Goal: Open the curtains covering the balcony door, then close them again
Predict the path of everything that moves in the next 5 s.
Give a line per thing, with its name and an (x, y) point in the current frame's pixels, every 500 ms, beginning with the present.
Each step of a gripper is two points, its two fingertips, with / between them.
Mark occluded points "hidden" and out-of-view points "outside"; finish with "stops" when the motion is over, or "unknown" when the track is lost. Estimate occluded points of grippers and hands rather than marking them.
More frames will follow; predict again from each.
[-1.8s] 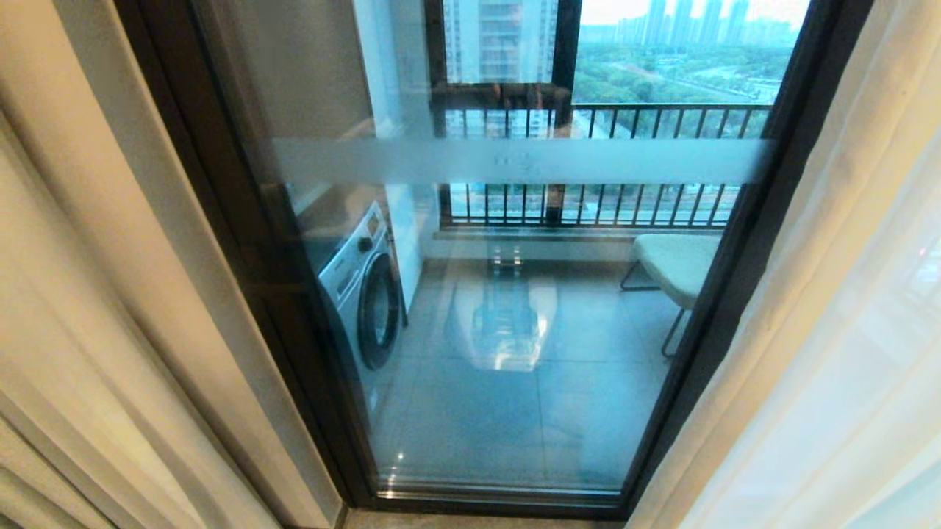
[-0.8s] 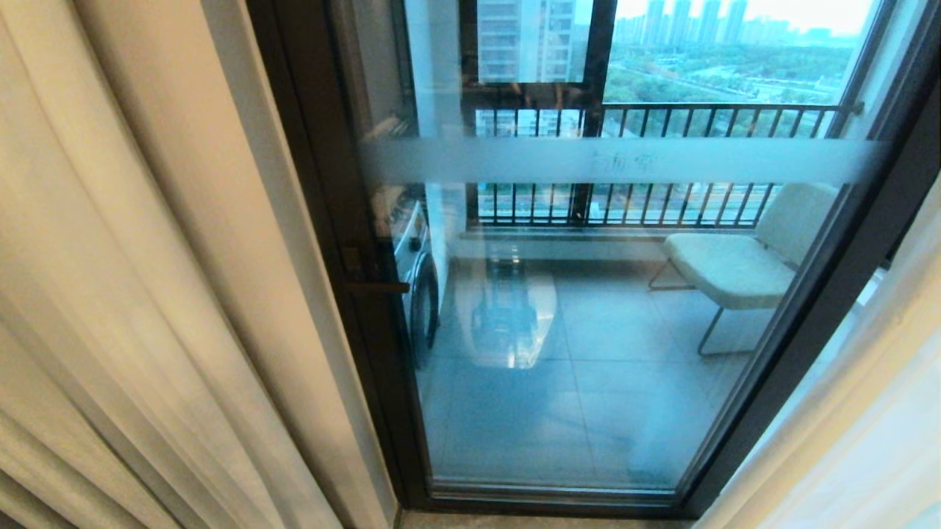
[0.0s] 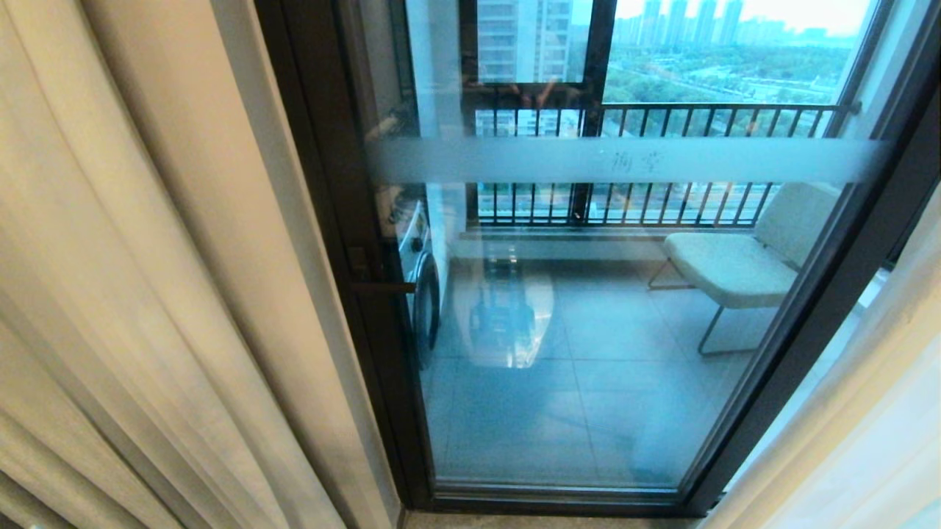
robot's left gripper: outside outside outside outside outside outside outside outside/(23, 65) outside/(41, 74) outside/(59, 72) outside/(57, 75)

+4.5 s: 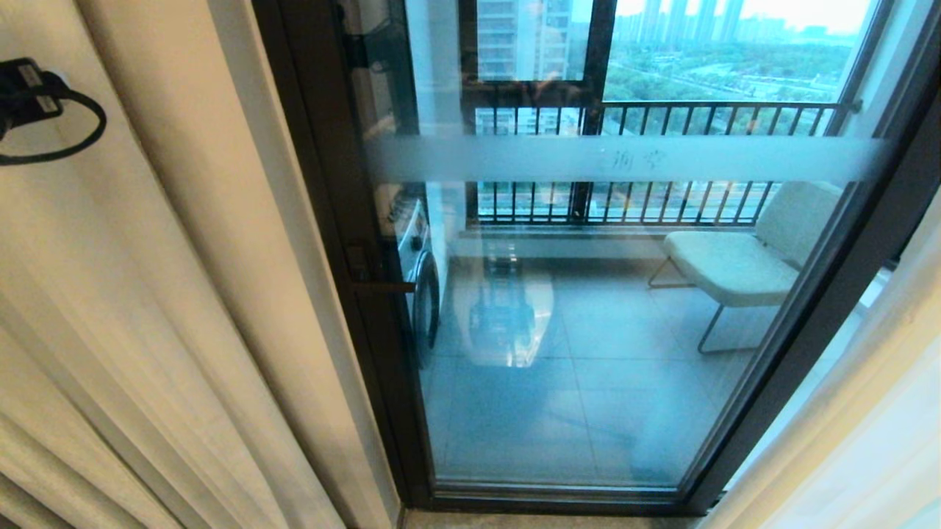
sheer white curtain: (125, 285) (125, 285) (125, 285) (125, 285) (123, 285) (122, 285) (127, 285) (137, 286) (150, 288) stops
robot's left gripper: outside/(60, 72) outside/(56, 74) outside/(52, 81) outside/(3, 84) outside outside (35, 14)/(39, 13) (109, 17)/(113, 16) (148, 14)/(152, 13) (156, 8)/(160, 8) (164, 24)/(167, 23)

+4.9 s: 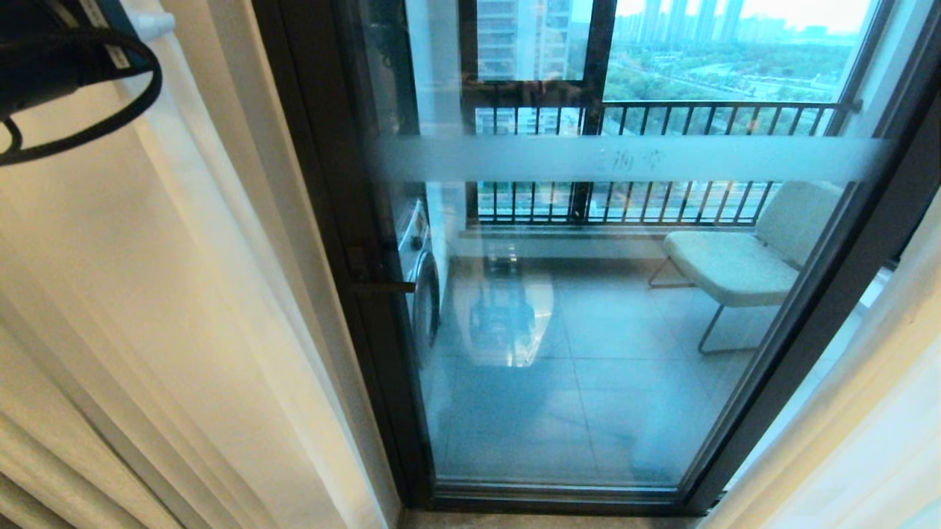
sheer white curtain: (153, 289) (146, 289) (139, 289) (141, 292) (144, 296) (145, 300) (143, 303) (140, 305) (139, 305) (140, 302) (157, 293)
robot's left gripper: (163, 21)/(166, 20) (165, 26)/(168, 25) (165, 26)/(168, 26) (164, 26)/(168, 26) (166, 32)/(169, 31) (165, 35)/(169, 35) (165, 35)/(168, 35) (164, 37)/(168, 37) (163, 36)/(167, 36) (165, 40)/(168, 39) (174, 17)/(177, 17)

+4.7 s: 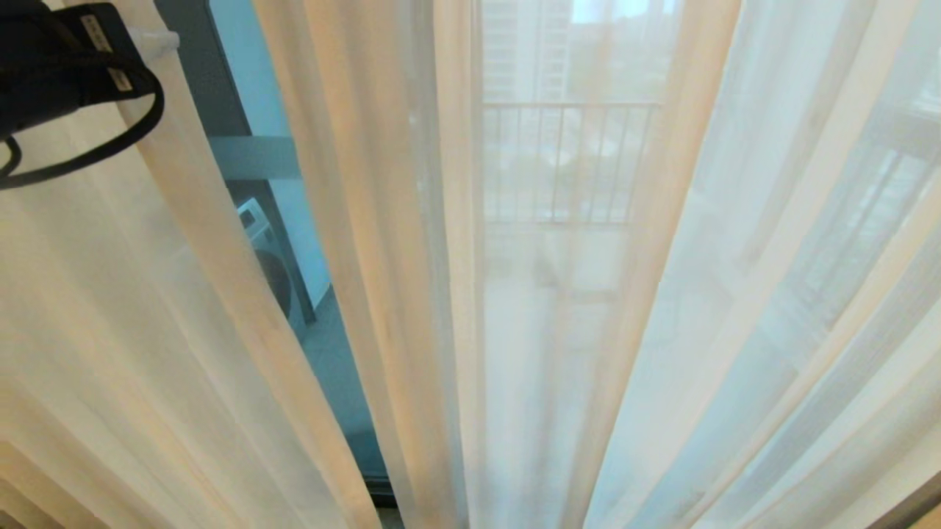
sheer white curtain: (141, 301) (170, 286) (199, 270) (230, 255) (287, 252) (339, 250) (350, 250) (308, 250) (259, 253) (248, 255) (233, 259)
robot's left gripper: (165, 38)/(168, 38) outside outside outside outside (710, 18)/(715, 17) (724, 80)/(729, 80) (602, 73)/(606, 72) (475, 44)/(478, 43) (439, 25)/(450, 24) (404, 41)/(466, 34)

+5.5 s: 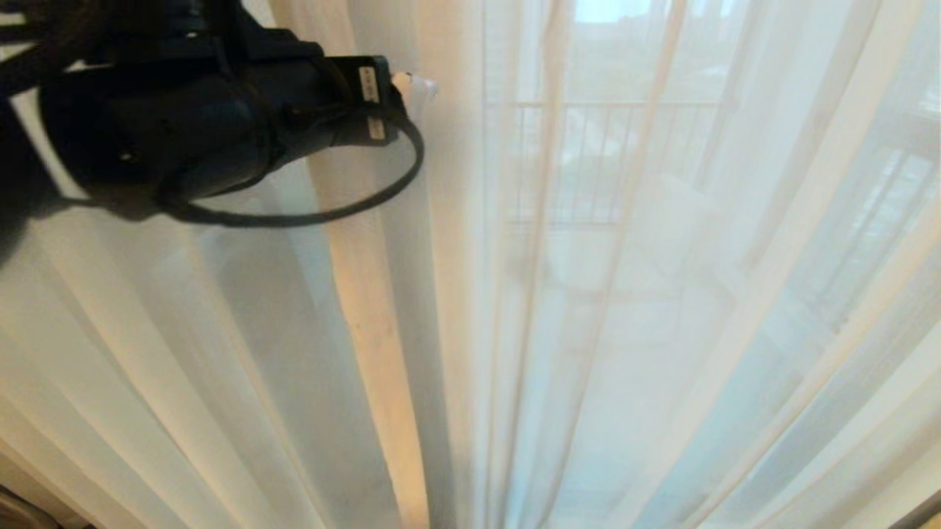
sheer white curtain: (198, 269) (169, 279) (167, 282) (172, 281) (177, 279) stops
robot's left gripper: (344, 83)/(433, 79) (126, 146)/(237, 146) (9, 223)/(87, 221) outside outside outside outside outside outside stops

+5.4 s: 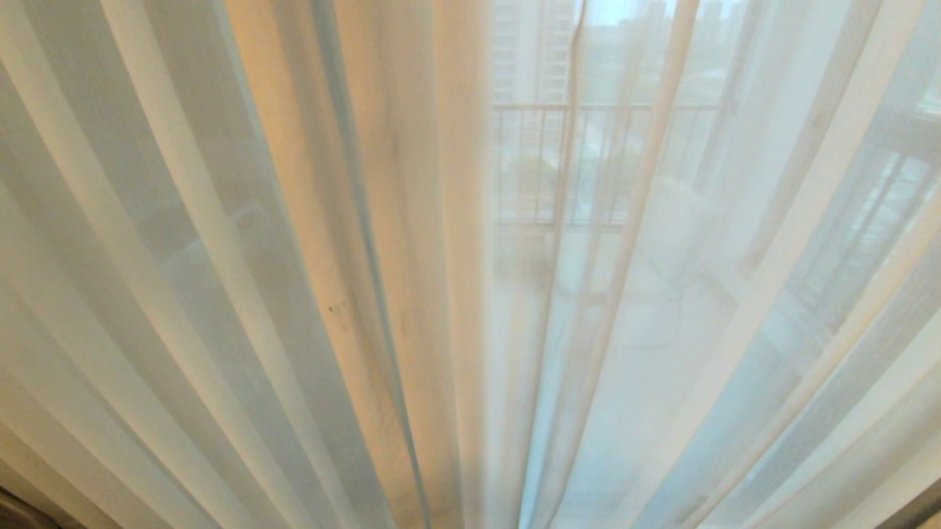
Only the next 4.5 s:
sheer white curtain: (184, 278) (184, 278) (184, 278) (174, 281) (157, 287) (131, 296) (100, 332) (81, 384) (68, 426) (55, 456)

